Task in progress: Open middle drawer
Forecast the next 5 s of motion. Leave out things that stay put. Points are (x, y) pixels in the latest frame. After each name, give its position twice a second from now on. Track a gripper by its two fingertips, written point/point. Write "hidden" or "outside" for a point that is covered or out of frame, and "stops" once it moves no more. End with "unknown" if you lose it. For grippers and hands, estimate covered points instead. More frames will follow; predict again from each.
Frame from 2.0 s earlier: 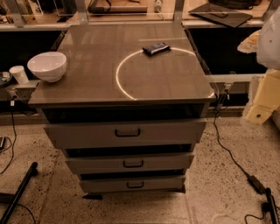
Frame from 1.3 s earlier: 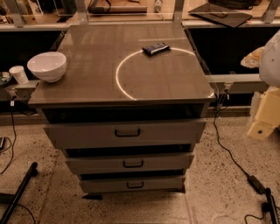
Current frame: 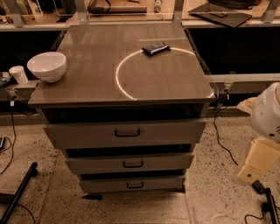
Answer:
robot gripper: (238, 106)/(238, 182) (232, 118)/(226, 191) (224, 125)/(216, 196) (207, 126)/(199, 198) (201, 126)/(193, 199) (194, 136)/(185, 208) (187, 149)/(178, 222) (176, 158)/(171, 222) (168, 163)/(163, 222) (162, 166)/(157, 222) (158, 164)/(151, 222)

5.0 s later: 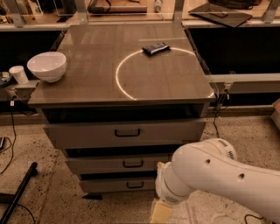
robot gripper: (158, 164)/(151, 222) (156, 165)/(147, 222) (156, 165)/(148, 221) (160, 163)/(153, 216) (165, 159)/(159, 210) (168, 158)/(162, 206) (165, 158)/(159, 205) (158, 159)/(151, 205) (156, 160)/(149, 205) (151, 160)/(145, 203) (147, 160)/(140, 201)

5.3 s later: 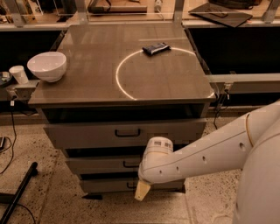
robot gripper: (143, 160)/(137, 200) (141, 160)/(135, 199) (139, 160)/(134, 197) (137, 159)/(133, 194) (136, 159)/(133, 194) (132, 157)/(130, 191) (131, 156)/(129, 190) (131, 159)/(131, 182) (133, 167)/(133, 172) (133, 169)/(133, 177) (133, 169)/(133, 178)

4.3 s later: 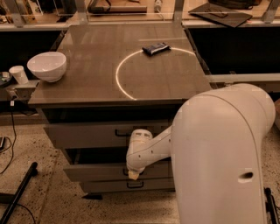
gray drawer with black handle: (130, 166) (130, 166) (130, 167) (130, 169) (129, 171) stops
robot gripper: (133, 169)/(133, 177) (133, 169)/(133, 177) (134, 171)/(134, 180) (135, 173)/(135, 184) (136, 176)/(136, 187) (138, 176)/(138, 182) (139, 173)/(139, 179) (140, 169)/(140, 179) (141, 165)/(140, 189) (142, 158)/(137, 199) (141, 163)/(138, 192)

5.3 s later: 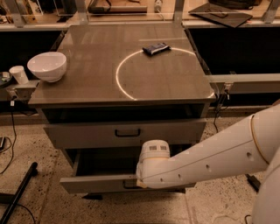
gray drawer with black handle: (130, 171) (130, 171) (130, 171) (130, 171) (130, 171) (130, 171) (130, 171) (130, 172) (130, 175) (130, 178) (130, 179)
robot gripper: (140, 167)/(140, 185) (140, 171)/(140, 178) (139, 171)/(139, 175) (138, 169)/(138, 172) (136, 166)/(136, 170) (138, 163)/(138, 166) (140, 162)/(140, 166) (149, 167)/(149, 171) (155, 175)/(155, 179) (158, 182)/(158, 185) (163, 186)/(163, 189)

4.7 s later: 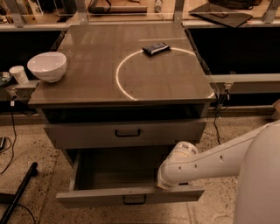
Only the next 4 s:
robot gripper: (159, 183)/(159, 187) (164, 187)/(164, 191) (169, 191)/(169, 194) (169, 189)/(169, 192) (170, 186)/(170, 190) (171, 184)/(171, 187) (171, 182)/(171, 187) (173, 175)/(170, 192) (179, 154)/(168, 208)

